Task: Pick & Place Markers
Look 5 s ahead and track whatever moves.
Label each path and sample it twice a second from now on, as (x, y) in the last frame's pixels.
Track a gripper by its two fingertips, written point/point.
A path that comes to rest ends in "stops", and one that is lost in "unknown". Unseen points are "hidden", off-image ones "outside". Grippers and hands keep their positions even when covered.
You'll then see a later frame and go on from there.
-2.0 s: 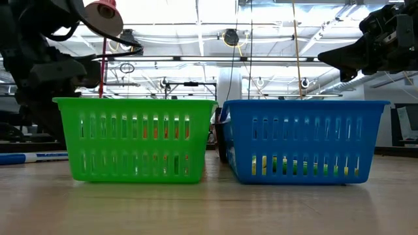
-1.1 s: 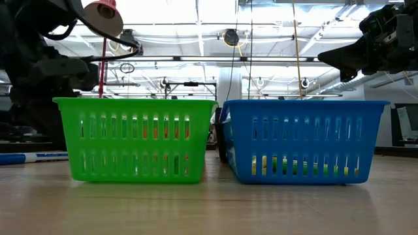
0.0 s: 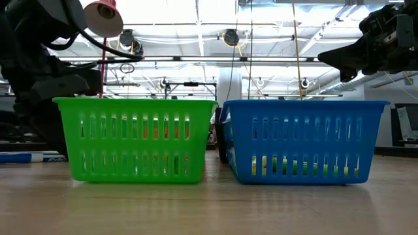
blue marker: (38, 158) (56, 146) hidden (134, 163) (134, 163) (134, 163) (134, 163) (134, 163) (134, 163) (131, 164) (130, 164)
red plastic basket: (175, 142) (175, 142) (175, 142) (175, 142) (175, 142) (175, 142) (175, 142) (175, 142) (178, 142) (185, 142) (185, 142)
robot's left gripper: (76, 163)/(76, 163) (98, 138)/(98, 138) (132, 60)/(132, 60) (144, 23)/(143, 21) (159, 42)/(160, 39) (194, 88)/(199, 86) (188, 130)/(194, 132) (182, 152)/(186, 154) (182, 158)/(185, 158) (184, 143)/(186, 143) (192, 90)/(193, 90)

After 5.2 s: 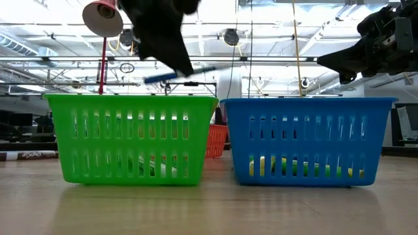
blue marker: (187, 73) (161, 69) (157, 80) (138, 96) (127, 133) (145, 163) stops
robot's left gripper: (187, 72)/(188, 70) (165, 74)/(167, 69) (167, 83)/(170, 77) (164, 83)/(167, 78) (140, 109)/(147, 100) (159, 73)/(165, 68) (118, 119)/(120, 121) (137, 132)/(137, 132) (140, 126)/(140, 126) (49, 140)/(51, 141) (24, 149)/(26, 157)

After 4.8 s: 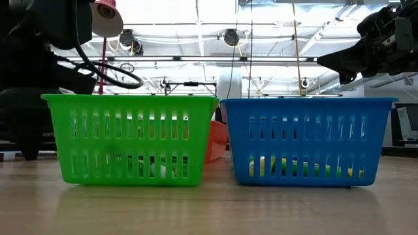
brown marker: (25, 157) (23, 157) (22, 158) (49, 130) (107, 75) (130, 73) (140, 108) (129, 163) stops
robot's left gripper: (31, 148)/(33, 155) (10, 155)/(11, 161) (25, 166)/(25, 167) (77, 137)/(77, 137) (124, 66)/(126, 63) (153, 72)/(155, 68) (158, 75)/(163, 66) (134, 86)/(139, 72) (40, 102)/(47, 105) (2, 132)/(9, 137) outside/(7, 160)

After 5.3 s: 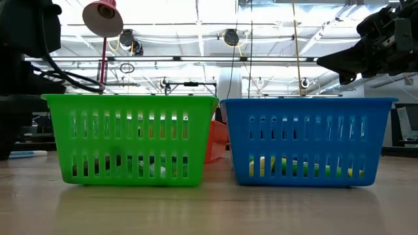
light blue marker: (10, 155) (18, 155) hidden (135, 74) (153, 112) (140, 157) stops
lime green marker: hidden hidden hidden hidden hidden hidden hidden hidden hidden (23, 154) (73, 153)
robot's left gripper: (3, 161)/(11, 163) (17, 159)/(19, 159) (84, 99)/(86, 99) (152, 56)/(152, 52) (155, 93)/(157, 84) (112, 92)/(114, 83) outside outside outside outside (58, 111)/(65, 113)

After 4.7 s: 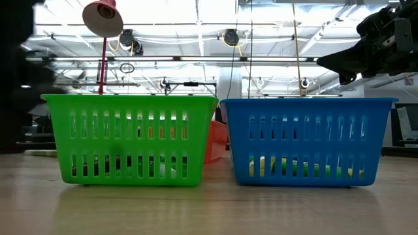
lime green marker: (57, 153) (81, 153) (88, 152) (86, 152) (78, 152) (70, 153) (64, 153) (63, 153) (59, 153) (59, 153) hidden
robot's left gripper: (2, 142)/(13, 144) (74, 117)/(80, 120) (83, 125)/(87, 127) (85, 131)/(87, 133) (84, 146)/(85, 147) (82, 146)/(82, 147) (77, 153)/(77, 154) (61, 153)/(63, 154) (59, 153)/(60, 155) (69, 154)/(70, 155) (100, 132)/(100, 132)

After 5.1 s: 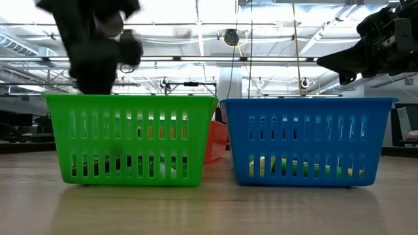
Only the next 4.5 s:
lime green marker: hidden hidden (168, 95) (134, 151) stops
robot's left gripper: (110, 121)/(111, 120) (162, 39)/(162, 37) (173, 94)/(174, 89) (174, 94)/(174, 85) (174, 19)/outside outside outside outside (154, 1)/outside (93, 88)/(112, 86)

